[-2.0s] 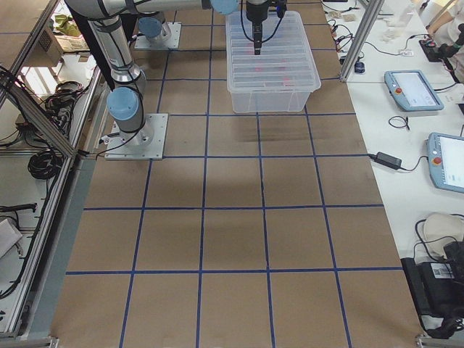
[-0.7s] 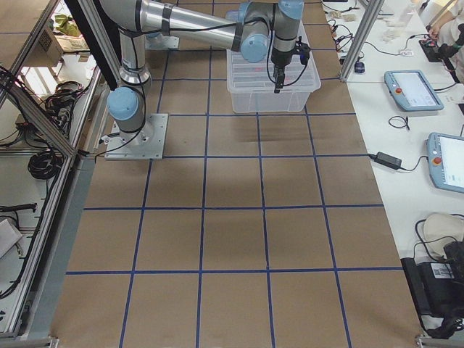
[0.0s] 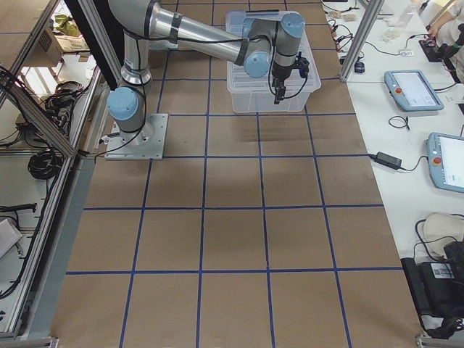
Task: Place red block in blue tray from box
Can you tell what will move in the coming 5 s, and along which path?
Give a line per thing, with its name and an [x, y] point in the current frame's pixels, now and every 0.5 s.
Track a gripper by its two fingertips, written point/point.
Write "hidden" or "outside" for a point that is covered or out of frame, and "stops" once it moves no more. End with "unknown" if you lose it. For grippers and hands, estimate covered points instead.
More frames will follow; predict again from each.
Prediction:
clear plastic box lid: [270, 51] [272, 61] [273, 71] [274, 78] [274, 86] stops
right gripper: [277, 104]/[278, 99] [279, 117]/[280, 113] [281, 130]/[282, 126] [280, 139]/[281, 135] [279, 149]/[281, 144] [277, 137]/[278, 133] [273, 108]/[274, 104] [269, 79]/[269, 75] [265, 61]/[265, 57] [262, 57]/[262, 54] [262, 56]/[262, 53]
left gripper: outside outside outside outside [254, 28]/[254, 25] [253, 31]/[253, 27] [251, 35]/[251, 31] [250, 39]/[250, 36] [249, 41]/[249, 38] [249, 41]/[249, 38] [254, 34]/[254, 31]

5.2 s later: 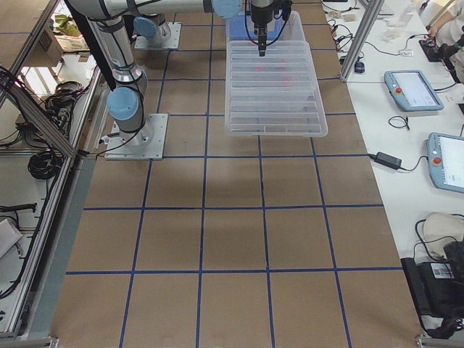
clear plastic box lid: [274, 89] [274, 89] [274, 89] [274, 89] [274, 89] [274, 86] [274, 79] [274, 73] [273, 65] [271, 53] [270, 51]
right gripper: [262, 57]/[262, 54] [265, 67]/[265, 63] [268, 77]/[268, 73] [272, 94]/[272, 90] [277, 139]/[278, 134] [281, 156]/[282, 151] [283, 147]/[284, 142] [285, 138]/[286, 134] [285, 127]/[286, 122] [284, 111]/[285, 107] [282, 95]/[283, 91]
left gripper: [256, 31]/[256, 28] outside outside outside [252, 12]/[252, 9] outside outside outside outside outside outside

